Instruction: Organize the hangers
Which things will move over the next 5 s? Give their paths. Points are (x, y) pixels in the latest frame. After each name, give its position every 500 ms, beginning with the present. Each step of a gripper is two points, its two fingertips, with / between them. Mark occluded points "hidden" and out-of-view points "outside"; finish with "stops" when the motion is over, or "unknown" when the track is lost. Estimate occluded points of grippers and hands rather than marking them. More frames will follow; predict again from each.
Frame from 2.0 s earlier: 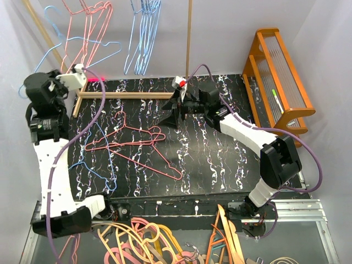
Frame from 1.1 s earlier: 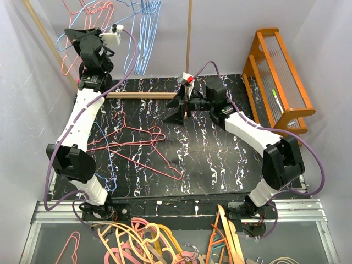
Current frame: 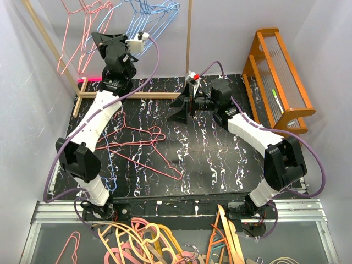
blue wire hanger: (118, 31) (118, 36) (128, 34) (123, 34) (128, 34) (130, 34) (135, 34) (131, 34) stops
blue wire hanger: (98, 158) (98, 158) (98, 158) (98, 158) (98, 158) (98, 158) (98, 158) (98, 158) (98, 158) (99, 158) (106, 157)
pink wire hanger: (125, 135) (125, 135) (125, 135) (125, 135) (125, 135) (125, 135) (131, 134) (148, 132) (152, 133) (155, 133) (155, 133)
pink wire hanger: (148, 153) (148, 153) (148, 153) (148, 153) (148, 153) (148, 153) (151, 153) (159, 152) (162, 153) stops
robot's left gripper: (93, 34)/(93, 35) (96, 43)/(96, 44) (64, 24)/(85, 43) (96, 132)/(116, 133) (90, 147)/(100, 132) (65, 140)/(80, 126) (83, 143)/(101, 138) (85, 152)/(102, 148) (89, 134)/(106, 132) (80, 145)/(98, 140) (102, 141)/(118, 138)
robot's right gripper: (166, 118)/(169, 105) (166, 118)/(169, 106) (166, 117)/(170, 105) (167, 120)/(170, 108) (149, 128)/(151, 114) (132, 134)/(135, 119) (153, 131)/(157, 121) (174, 137)/(179, 127) (165, 132)/(171, 120) (162, 129)/(167, 117) (163, 128)/(169, 116)

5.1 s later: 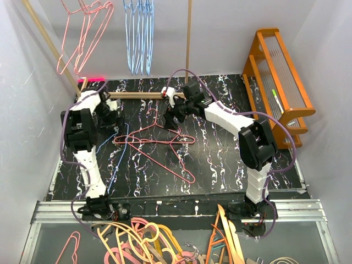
blue wire hanger: (108, 157) (115, 154) (114, 154) (114, 154) (114, 154) (115, 155) (115, 155) (115, 155) (116, 155) (119, 150) (126, 139)
robot's left gripper: (110, 138)/(126, 135) (128, 127)/(138, 121) (76, 134)/(91, 127) (71, 160)/(87, 154) (72, 161)/(88, 155) (76, 164)/(91, 156) (78, 165)/(92, 157) (80, 166)/(93, 157) (81, 167)/(94, 157) (85, 162)/(95, 151) (96, 154)/(105, 145)
robot's right gripper: (164, 127)/(170, 116) (166, 125)/(169, 112) (142, 122)/(141, 112) (130, 140)/(129, 133) (133, 142)/(132, 134) (143, 148)/(139, 138) (134, 155)/(128, 146) (134, 161)/(129, 153) (132, 162)/(131, 161) (137, 154)/(137, 153) (141, 141)/(140, 140)

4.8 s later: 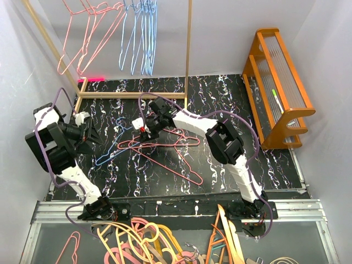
blue wire hanger: (125, 141) (127, 135) (126, 125) (120, 119) (104, 115) (82, 80) (84, 57) (93, 40) (97, 30) (106, 27) (110, 27)
robot's left gripper: (95, 153)/(104, 144) (99, 156)/(107, 146) (112, 148)/(114, 144) (107, 143)/(110, 140) (80, 138)/(86, 137) (51, 109)/(59, 107) (60, 92)/(67, 90) (82, 68)/(89, 67) (83, 56)/(89, 53) (94, 50)/(100, 47) (98, 50)/(104, 48)
robot's right gripper: (140, 143)/(139, 142) (141, 136)/(141, 135) (141, 134)/(141, 134) (141, 136)/(140, 134) (139, 117)/(139, 98) (160, 99)/(165, 80) (169, 144)/(166, 125) (173, 153)/(171, 134) (176, 156)/(174, 138) (178, 159)/(176, 141) (180, 163)/(178, 145)

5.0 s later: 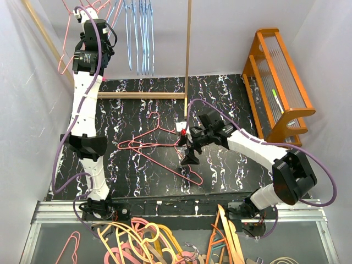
blue wire hanger: (131, 34) (132, 34) (133, 34) (131, 34) (141, 35) (143, 35) (138, 34) (145, 34) (148, 34) (138, 34) (147, 34)
blue wire hanger: (110, 28) (110, 28) (104, 27) (117, 32) (133, 34) (121, 42) (100, 90) (99, 94) stops
robot's left gripper: (98, 50)/(104, 48) (97, 50)/(103, 48) (91, 52)/(97, 50) (107, 64)/(112, 62) (122, 63)/(128, 62) (91, 75)/(112, 73) (79, 95)/(95, 91) (94, 115)/(108, 115) (105, 126)/(115, 125) (123, 132)/(136, 133) (120, 127)/(134, 127)
robot's right gripper: (180, 164)/(178, 146) (181, 165)/(179, 147) (181, 165)/(179, 148) (181, 165)/(179, 148) (181, 165)/(179, 148) (179, 159)/(179, 141) (178, 154)/(177, 135) (175, 153)/(172, 135) (170, 145)/(169, 129) (164, 131)/(166, 122) (157, 132)/(158, 127)

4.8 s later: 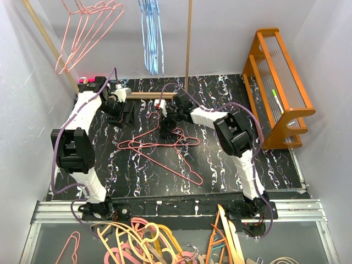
pink wire hanger: (158, 136) (161, 137) (163, 137) (163, 136) (163, 136) (164, 137) (166, 139) (167, 134) (169, 126) (169, 125) (169, 123)
pink wire hanger: (169, 156) (173, 156) (175, 156) (175, 156) (175, 156) (175, 156) (175, 156) (175, 153) (175, 149) (173, 147) (171, 146)
robot's left gripper: (123, 127)/(136, 128) (115, 129)/(129, 128) (115, 118)/(132, 115) (115, 120)/(133, 117) (119, 127)/(138, 125) (129, 146)/(145, 151) (131, 152)/(147, 157) (130, 141)/(145, 147) (129, 130)/(144, 136) (130, 127)/(145, 133) (131, 121)/(146, 127)
robot's right gripper: (159, 132)/(161, 124) (157, 130)/(157, 129) (163, 119)/(164, 118) (164, 125)/(174, 114) (197, 142)/(202, 133) (196, 146)/(199, 137) (192, 166)/(195, 157) (180, 175)/(183, 167) (188, 151)/(191, 136) (201, 141)/(203, 126) (193, 155)/(193, 139)

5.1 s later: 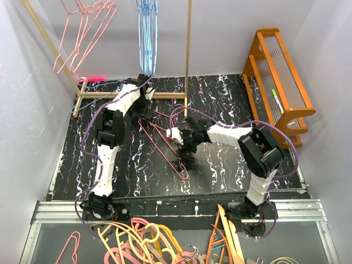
blue wire hanger: (144, 34) (142, 34) (145, 34) (152, 32) (146, 34) (142, 34) (142, 34) (141, 34) (141, 34) (142, 34) (145, 34)
pink wire hanger: (169, 122) (164, 120) (161, 121) (161, 121) (161, 121) (161, 121) (161, 121) (161, 121) (162, 119) (166, 118) (171, 117)
pink wire hanger: (170, 145) (157, 145) (154, 145) stops
robot's left gripper: (131, 117)/(146, 123) (129, 118)/(144, 124) (110, 114)/(129, 120) (159, 121)/(177, 126) (158, 142)/(170, 142) (164, 144)/(177, 146) (163, 147)/(175, 150) (168, 153)/(174, 154) (169, 155)/(170, 155) (151, 137)/(152, 138) (148, 130)/(148, 131)
robot's right gripper: (181, 163)/(181, 147) (156, 180)/(154, 164) (168, 159)/(166, 143) (194, 128)/(201, 117) (199, 132)/(208, 122) (199, 136)/(208, 127) (200, 140)/(209, 132) (200, 142)/(209, 134) (200, 143)/(209, 134) (198, 134)/(206, 121) (194, 122)/(200, 105)

